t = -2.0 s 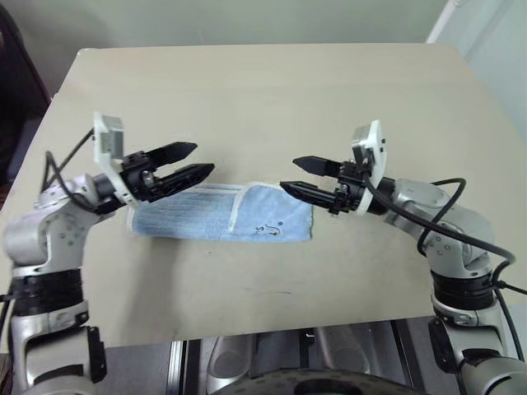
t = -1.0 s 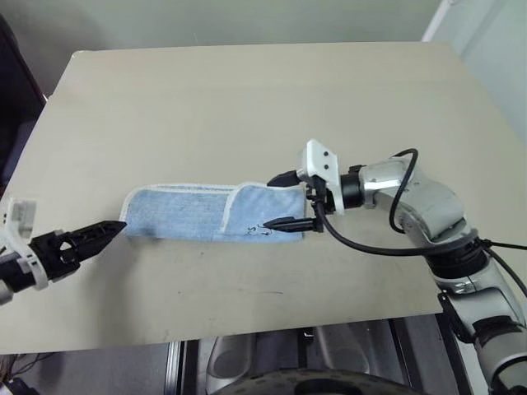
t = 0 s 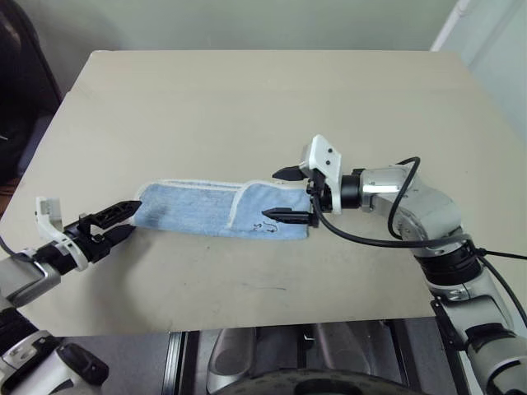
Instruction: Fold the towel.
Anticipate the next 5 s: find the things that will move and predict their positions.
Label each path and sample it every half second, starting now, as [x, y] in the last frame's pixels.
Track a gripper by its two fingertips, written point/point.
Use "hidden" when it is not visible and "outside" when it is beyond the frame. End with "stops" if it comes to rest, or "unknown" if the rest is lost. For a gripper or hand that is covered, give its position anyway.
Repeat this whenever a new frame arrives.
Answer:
light blue towel: [220, 210] [218, 210] [227, 209] [241, 206] [257, 205] [260, 207] stops
left gripper: [136, 226]/[142, 202] [150, 219]/[154, 213] [173, 206]/[176, 203] [215, 198]/[218, 197] [265, 211]/[268, 209] [279, 219]/[282, 218] [260, 196]/[263, 194] [242, 173]/[244, 170] [245, 190]/[248, 188] [250, 218]/[253, 217] [242, 199]/[247, 206]
right gripper: [272, 175]/[261, 212] [273, 177]/[260, 213] [284, 175]/[271, 210] [296, 174]/[279, 208] [309, 170]/[290, 202] [319, 169]/[298, 199] [299, 165]/[286, 181] [278, 161]/[275, 162] [261, 176]/[259, 174] [267, 200]/[266, 199] [280, 189]/[271, 196]

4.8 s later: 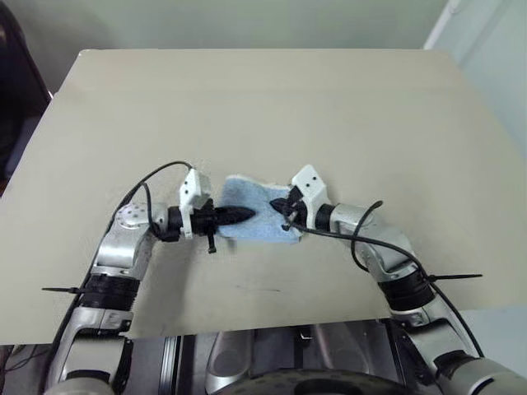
light blue towel: [260, 210] [258, 211] [257, 211] [255, 211] [254, 211] [252, 211] [273, 200] [378, 153] [440, 165] [445, 166] [467, 147]
left gripper: [253, 214]/[256, 213] [225, 176]/[234, 195] [216, 191]/[226, 208] [222, 176]/[235, 206] [228, 175]/[240, 206] [234, 174]/[245, 206] [241, 170]/[252, 202] [261, 171]/[269, 202] [273, 169]/[280, 200] stops
right gripper: [271, 203]/[269, 202] [293, 167]/[274, 187] [313, 207]/[307, 205] [288, 215]/[282, 213] [283, 217]/[278, 216] [277, 219]/[274, 218] [293, 205]/[290, 204] [389, 155]/[387, 151] [450, 172]/[449, 167] [455, 174]/[455, 169] [479, 150]/[480, 145]

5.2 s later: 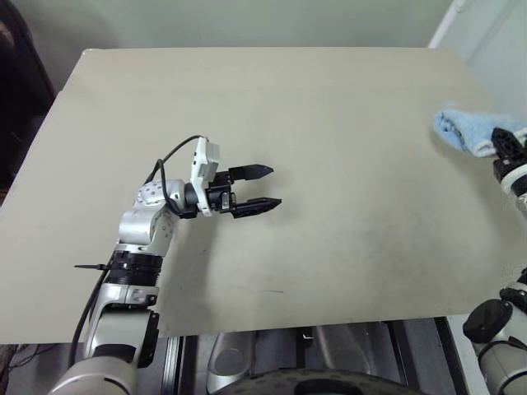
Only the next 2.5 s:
light blue towel: [481, 133] [461, 173] [464, 177] stops
left gripper: [274, 170]/[282, 201] [268, 173]/[277, 202] [268, 173]/[277, 203] [270, 173]/[279, 203] [265, 158]/[280, 189] [245, 166]/[258, 203]
right gripper: [493, 132]/[495, 128] [459, 194]/[459, 189] [471, 203]/[470, 192] [485, 221]/[480, 196] [460, 156]/[427, 167] [367, 184]/[351, 223]

